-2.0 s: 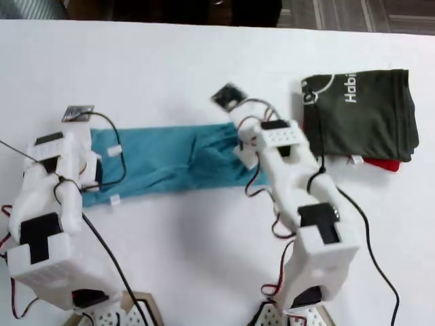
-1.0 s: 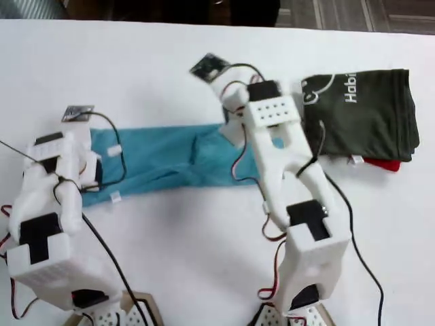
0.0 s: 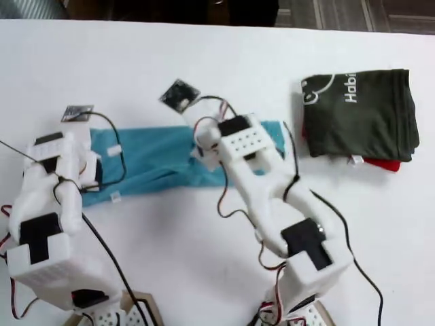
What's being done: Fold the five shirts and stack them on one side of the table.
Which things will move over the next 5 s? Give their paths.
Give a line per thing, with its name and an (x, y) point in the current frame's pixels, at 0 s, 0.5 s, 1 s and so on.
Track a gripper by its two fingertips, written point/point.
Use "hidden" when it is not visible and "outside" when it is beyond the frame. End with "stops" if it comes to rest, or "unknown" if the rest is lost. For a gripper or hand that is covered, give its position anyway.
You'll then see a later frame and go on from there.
teal shirt: (178, 160) (179, 158) (179, 158) (179, 158) (179, 158) (180, 158) (182, 158) (153, 161) (124, 164) (139, 161) (167, 156)
left gripper: (88, 175)/(94, 175) (88, 175)/(94, 175) (88, 175)/(94, 175) (83, 172)/(92, 171) (65, 164)/(84, 162) (77, 174)/(97, 171) (91, 174)/(105, 172) (59, 181)/(69, 179) (28, 187)/(32, 185) (73, 147)/(77, 147) (157, 133)/(162, 134)
right gripper: (215, 161)/(220, 158) (212, 158)/(217, 155) (246, 172)/(250, 169) (276, 192)/(281, 190) (301, 225)/(307, 223) stops

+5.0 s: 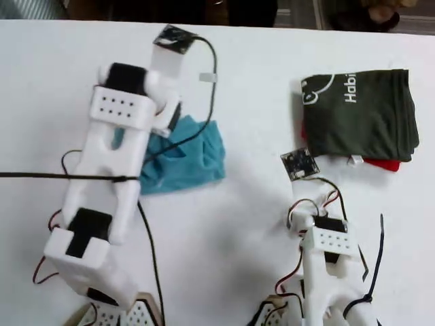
left gripper: (157, 133)/(162, 134) (175, 132)/(180, 134) (180, 129)/(186, 130) (169, 111)/(194, 113) (152, 121)/(170, 122) (134, 131)/(146, 131) (120, 138)/(126, 138) (120, 138)/(126, 138) (120, 137)/(126, 137) (121, 137)/(127, 138) (124, 146)/(131, 146)
right gripper: (301, 225)/(307, 223) (301, 225)/(307, 223) (301, 225)/(307, 223) (301, 225)/(307, 223) (271, 207)/(276, 205) (240, 190)/(245, 187) (217, 177)/(222, 173) (221, 180)/(226, 177) (225, 183)/(229, 180) (228, 184)/(233, 181) (230, 190)/(235, 186)

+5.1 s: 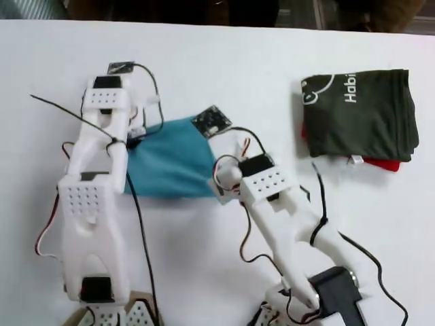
left gripper: (125, 147)/(131, 148) (121, 138)/(127, 138) (112, 142)/(118, 142) (111, 154)/(118, 154) (113, 166)/(119, 166) (115, 178)/(121, 179) (126, 183)/(132, 184) (131, 189)/(137, 189) (130, 171)/(136, 172) (129, 153)/(135, 153) (128, 146)/(135, 147)
right gripper: (230, 191)/(235, 187) (230, 195)/(235, 192) (221, 144)/(226, 141) (216, 132)/(221, 129) (212, 129)/(217, 127) (208, 126)/(213, 124) (208, 128)/(213, 126) (207, 130)/(213, 128) (208, 131)/(214, 129) (209, 134)/(214, 132) (213, 144)/(218, 142)

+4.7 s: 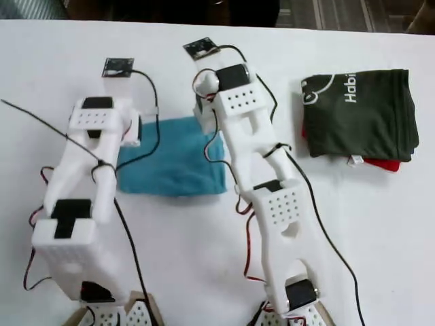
teal shirt: (172, 157) (172, 157) (172, 157) (173, 157) (173, 157) (173, 157) (173, 157) (173, 157) (175, 156) (181, 152) (187, 149)
left gripper: (128, 145)/(134, 146) (129, 146)/(135, 147) (130, 148)/(136, 148) (131, 149)/(137, 149) (120, 150)/(127, 151) (110, 152)/(116, 152) (102, 154)/(108, 154) (100, 159)/(106, 158) stops
right gripper: (209, 134)/(215, 132) (215, 150)/(220, 148) (221, 166)/(226, 163) (226, 181)/(231, 178) (219, 171)/(230, 167) (212, 160)/(228, 156) (207, 156)/(224, 151) (204, 161)/(217, 157) (204, 160)/(214, 156) (209, 150)/(217, 147) (214, 141)/(219, 139)

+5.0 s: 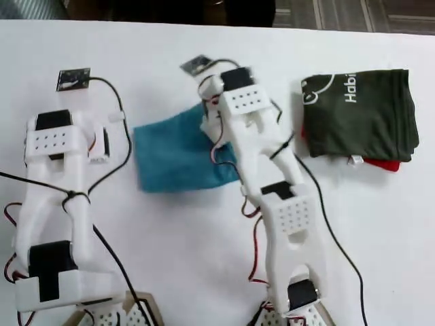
teal shirt: (187, 149) (256, 127) (325, 106) (349, 106) (352, 112) (355, 112) stops
left gripper: (99, 161)/(105, 160) (99, 161)/(105, 160) (99, 161)/(105, 160) (99, 161)/(105, 160) (99, 161)/(105, 160) (99, 161)/(105, 160) (98, 161)/(104, 160) (84, 163)/(91, 162) outside outside outside
right gripper: (214, 141)/(219, 139) (277, 126)/(282, 124) (340, 111)/(345, 109) (373, 110)/(377, 109) (382, 112)/(387, 111) (391, 114)/(396, 113) (400, 107)/(413, 112) (387, 98)/(408, 106) (368, 96)/(391, 103) (347, 124)/(369, 130) (320, 172)/(341, 177)

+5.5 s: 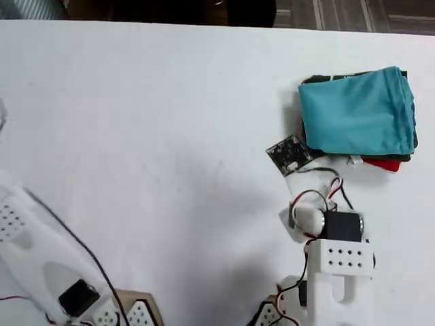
white shirt: hidden (92, 148) (118, 148) (124, 148) (124, 148) (125, 148) (130, 146) (158, 143) (193, 161) (196, 164) (197, 166)
left gripper: outside (111, 126)/(117, 126) (125, 109)/(151, 106) (55, 143)/(82, 138) (10, 181)/(32, 177) (15, 199)/(36, 194) (17, 196)/(39, 191) (28, 183)/(51, 178) (69, 173)/(92, 171) (87, 173)/(109, 173) (97, 174)/(119, 174)
right gripper: (294, 220)/(314, 223) (293, 220)/(308, 221) (297, 219)/(305, 217) (267, 196)/(276, 191) (211, 163)/(225, 158) (164, 145)/(178, 141) (181, 137)/(186, 134) (222, 118)/(230, 115) (261, 159)/(279, 157) (262, 154)/(282, 153) (263, 151)/(283, 151)

